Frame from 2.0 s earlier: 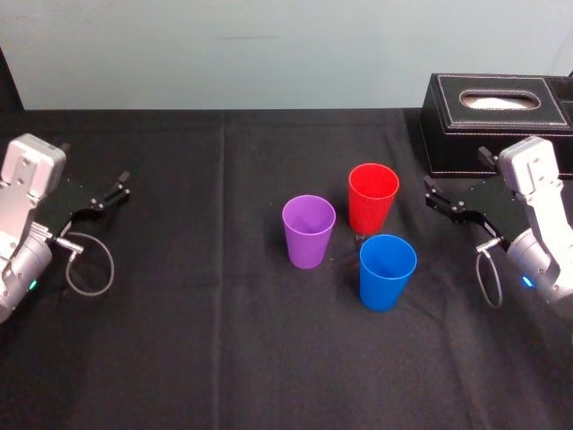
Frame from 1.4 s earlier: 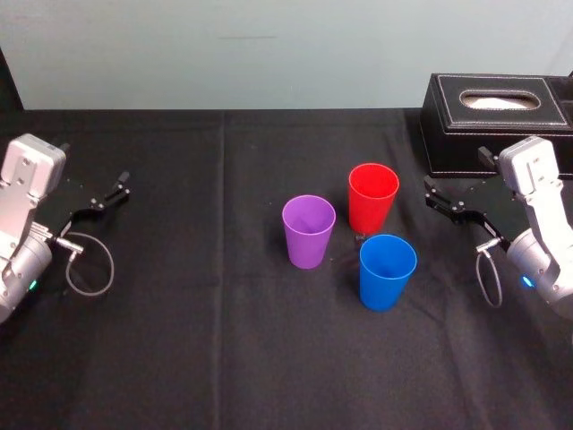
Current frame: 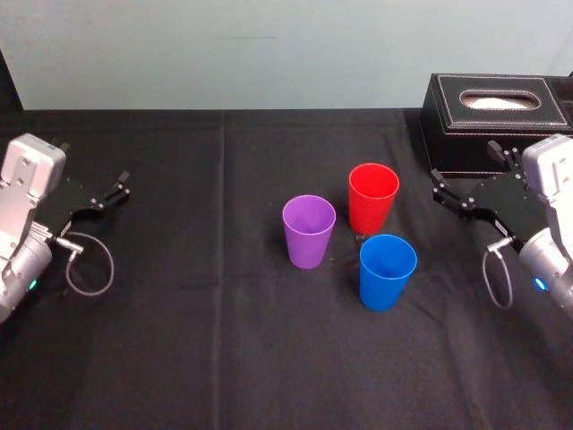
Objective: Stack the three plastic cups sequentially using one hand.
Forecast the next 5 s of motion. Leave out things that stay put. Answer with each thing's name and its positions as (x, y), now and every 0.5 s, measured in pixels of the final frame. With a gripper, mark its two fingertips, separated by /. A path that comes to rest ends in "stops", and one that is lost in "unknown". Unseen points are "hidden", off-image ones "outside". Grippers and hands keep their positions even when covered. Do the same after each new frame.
robot's right gripper: (435, 169)/(488, 144) (440, 209)/(490, 182) (425, 257)/(470, 226) (383, 295)/(425, 260) (364, 277)/(406, 244) (348, 270)/(391, 238) (351, 261)/(395, 231) stops

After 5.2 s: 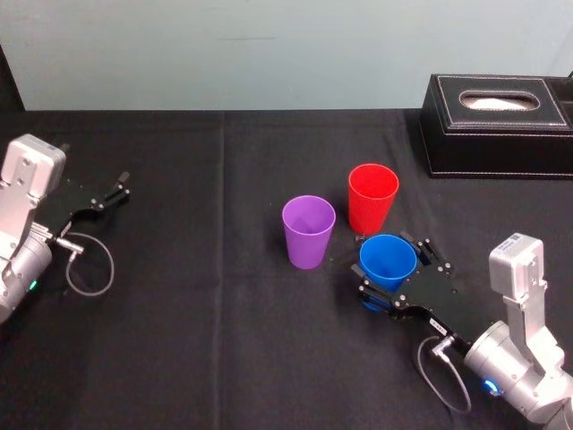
blue plastic cup: (386, 271) (386, 271) (395, 231) (400, 182) (395, 149) (387, 144) (384, 148) (383, 152) (378, 160) (376, 166) (377, 169)
robot's right gripper: (353, 264)/(398, 234) (357, 260)/(392, 236) (364, 234)/(399, 210) (369, 163)/(406, 140) (365, 130)/(401, 111) (357, 124)/(392, 106) (356, 131)/(391, 114) (355, 136)/(390, 119) (350, 145)/(384, 128) (349, 151)/(383, 134) (350, 156)/(384, 138)

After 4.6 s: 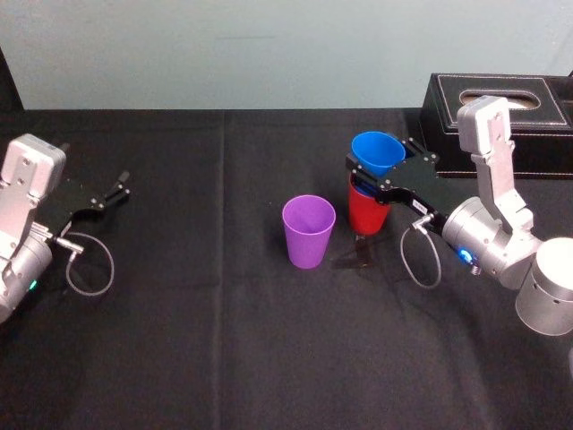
blue plastic cup: (376, 168) (377, 169) (375, 181) (373, 191) stops
robot's right gripper: (349, 153)/(383, 136) (350, 155)/(384, 138) (345, 159)/(390, 136) (345, 159)/(390, 136) (351, 174)/(397, 146) (364, 229)/(409, 197) (331, 263)/(373, 229) (304, 253)/(346, 219) (286, 234)/(328, 204) (278, 226)/(320, 196) (278, 224)/(320, 195)

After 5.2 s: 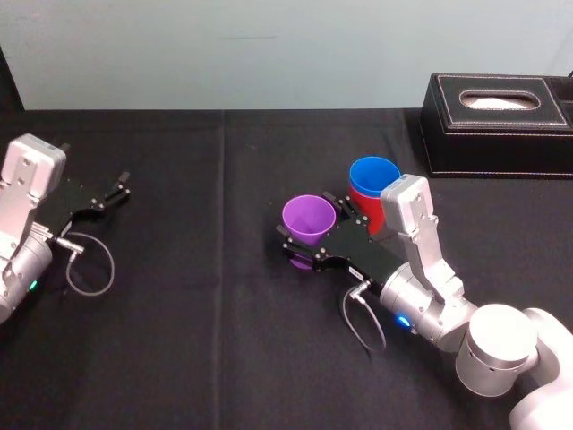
purple plastic cup: (308, 230) (309, 228) (318, 201) (351, 140) (379, 127) (390, 137) (386, 145) (381, 155) (378, 163) (377, 168) (378, 172)
robot's right gripper: (278, 225)/(320, 195) (282, 221)/(315, 198) (290, 191)/(323, 167) (322, 127)/(358, 104) (351, 113)/(388, 94) (363, 124)/(399, 107) (359, 134)/(394, 117) (355, 143)/(390, 126) (350, 152)/(384, 135) (351, 157)/(385, 141) (353, 160)/(387, 144)

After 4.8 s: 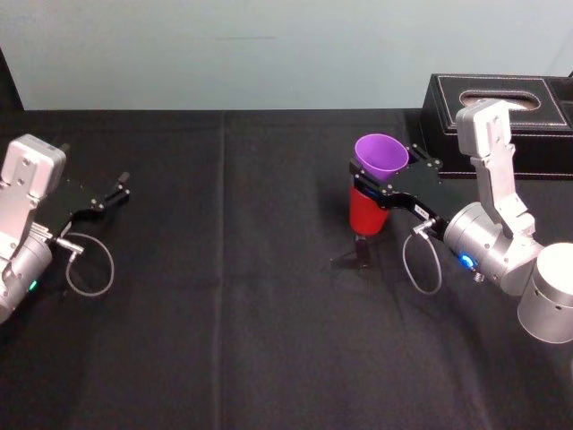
purple plastic cup: (379, 169) (377, 177) (375, 184) stops
robot's right gripper: (353, 158)/(387, 142) (353, 160)/(387, 144) (348, 163)/(394, 141) (358, 161)/(405, 138) (382, 204)/(429, 180) (384, 223)/(431, 201) stops

